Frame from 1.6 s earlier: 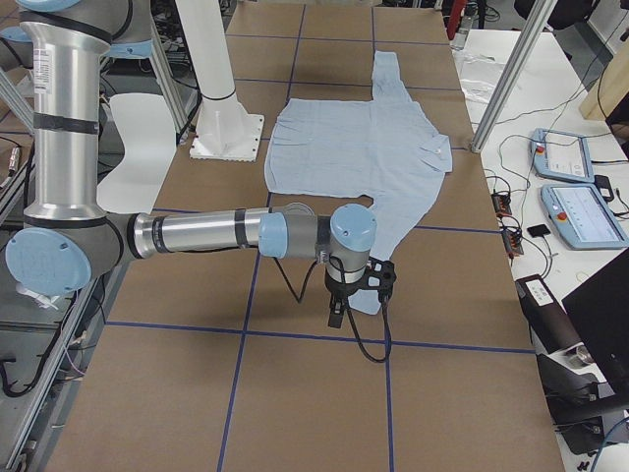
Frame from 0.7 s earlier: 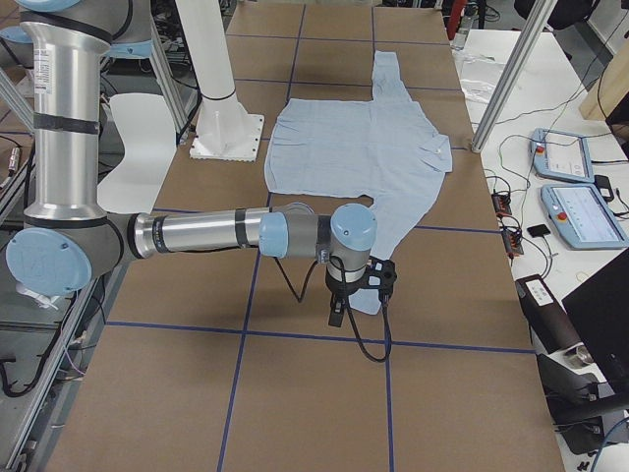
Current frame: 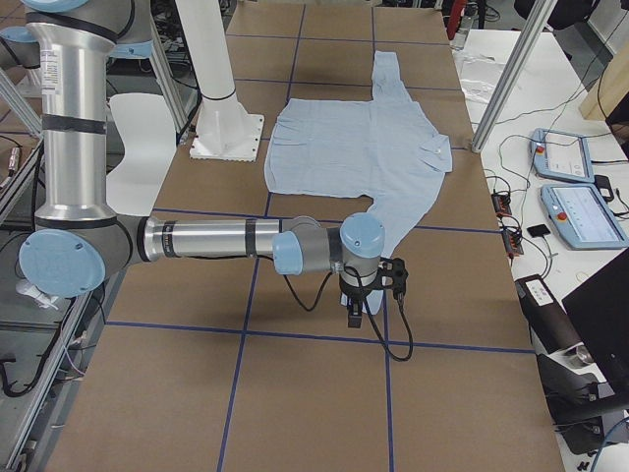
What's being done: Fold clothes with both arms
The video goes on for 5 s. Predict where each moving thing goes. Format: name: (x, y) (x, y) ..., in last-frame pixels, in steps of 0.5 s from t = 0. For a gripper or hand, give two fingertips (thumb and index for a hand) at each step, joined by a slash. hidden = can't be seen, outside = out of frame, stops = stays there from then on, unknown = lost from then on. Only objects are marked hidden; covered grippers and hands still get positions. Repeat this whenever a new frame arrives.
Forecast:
robot's right gripper: (353, 288)/(353, 321) (358, 299)/(360, 331) (352, 285)/(351, 314) (350, 283)/(350, 311) (349, 289)/(349, 313) (349, 292)/(349, 313) (350, 295)/(350, 310) (351, 296)/(351, 309) (350, 297)/(350, 310) (351, 300)/(351, 308) (358, 299)/(357, 302)

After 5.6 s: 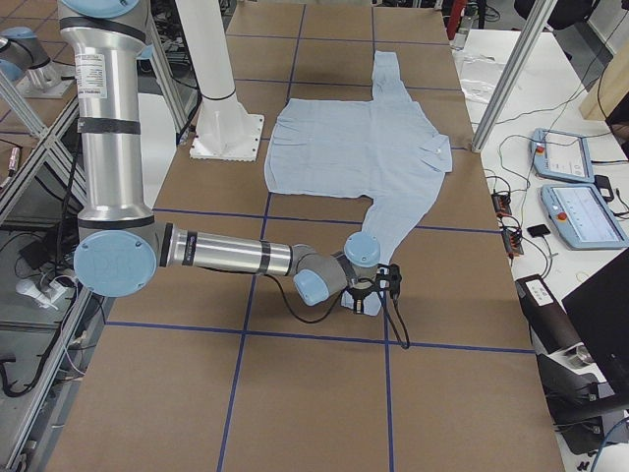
light blue shirt: (366, 161) (366, 161) (366, 161) (366, 161) (366, 161) (365, 160) (364, 155) (362, 150) stops
robot's right gripper: (358, 302)/(358, 303) (355, 297)/(355, 311) (352, 295)/(352, 312) (352, 299)/(352, 309) (352, 302)/(352, 303) (361, 278)/(361, 279) (383, 210)/(383, 210) (401, 135)/(401, 136) (407, 99)/(407, 100) (400, 100)/(400, 101) (393, 110)/(393, 110)

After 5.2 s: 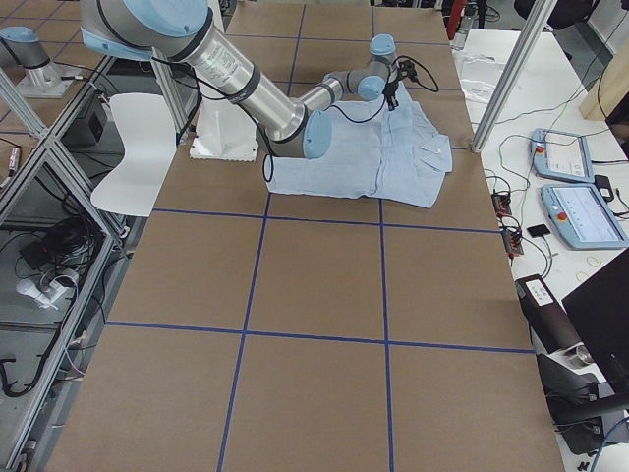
robot's left gripper: (375, 1)/(372, 7) (375, 1)/(372, 7) (375, 13)/(374, 20) (375, 34)/(376, 42) (376, 41)/(377, 48) (376, 46)/(377, 52) (376, 50)/(377, 55) stops
robot's right gripper: (391, 108)/(391, 110) (385, 98)/(391, 109) (385, 97)/(391, 112) (389, 108)/(394, 125) (387, 120)/(393, 137) (388, 128)/(394, 146) stops

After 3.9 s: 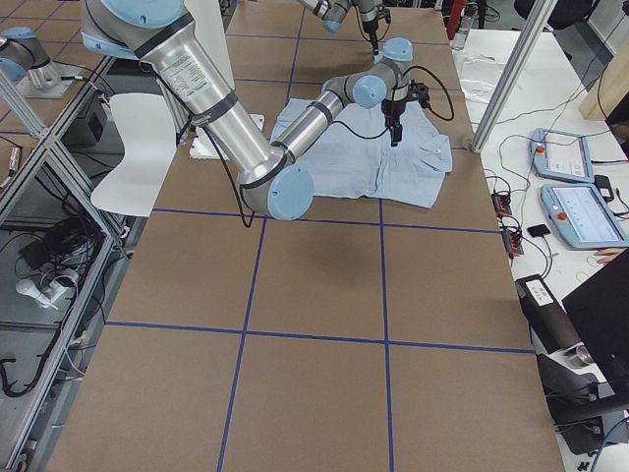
human hand: (608, 265)/(597, 262) (607, 265)/(595, 261) (606, 265)/(593, 261) (606, 265)/(592, 260) (609, 264)/(598, 259) (614, 261)/(604, 255) (619, 256)/(612, 250) outside outside outside outside
robot's left gripper: (375, 51)/(376, 56) (375, 53)/(376, 55) (377, 52)/(377, 53) (385, 45)/(385, 45) (399, 40)/(399, 40) (399, 58)/(399, 58) (387, 73)/(387, 73) (378, 78)/(378, 78) (372, 98)/(372, 98) (364, 133)/(364, 133) (338, 155)/(340, 157)
robot's right gripper: (388, 128)/(393, 146) (388, 128)/(393, 146) (387, 130)/(393, 148) (386, 148)/(392, 168) (385, 174)/(393, 194) (383, 194)/(392, 215) (379, 203)/(389, 226) stops

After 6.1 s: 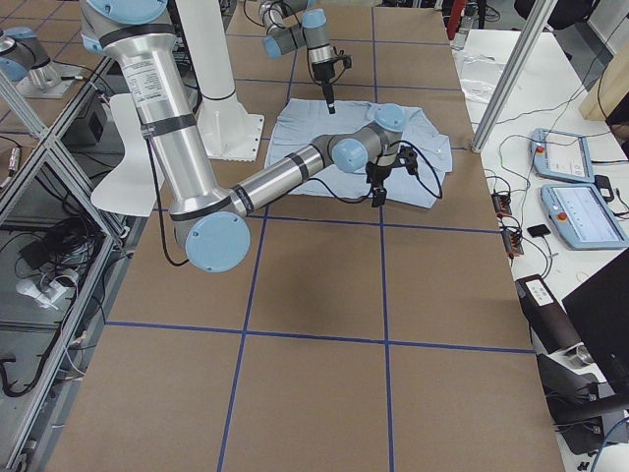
robot's left gripper: (332, 109)/(333, 114) (336, 88)/(336, 94) (334, 84)/(334, 90) stops
robot's right gripper: (368, 182)/(373, 204) (332, 164)/(333, 184) (295, 173)/(295, 191) (288, 180)/(287, 197) (285, 184)/(284, 194) (283, 185)/(282, 195) (281, 187)/(280, 196) (278, 189)/(278, 195) (277, 191)/(277, 195) (276, 192)/(276, 193) (276, 184)/(276, 184)

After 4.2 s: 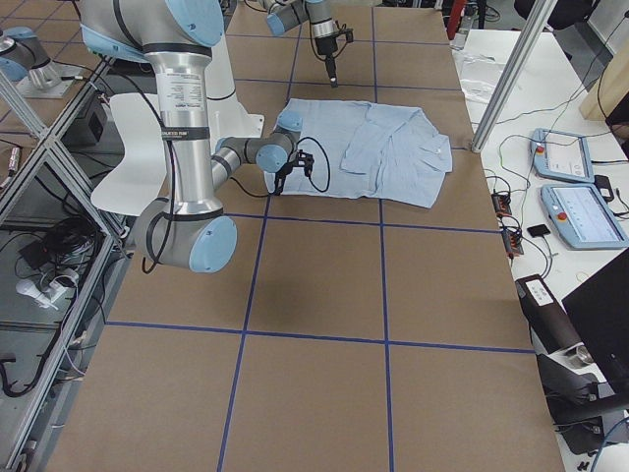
robot's left gripper: (334, 83)/(335, 89) (334, 83)/(335, 89) (331, 84)/(332, 91) (313, 90)/(314, 100) (302, 93)/(302, 102) (296, 97)/(297, 106) stops
robot's right gripper: (277, 191)/(277, 195) (276, 190)/(276, 190) (279, 182)/(279, 182) (285, 179)/(285, 179) (287, 176)/(287, 176) stops

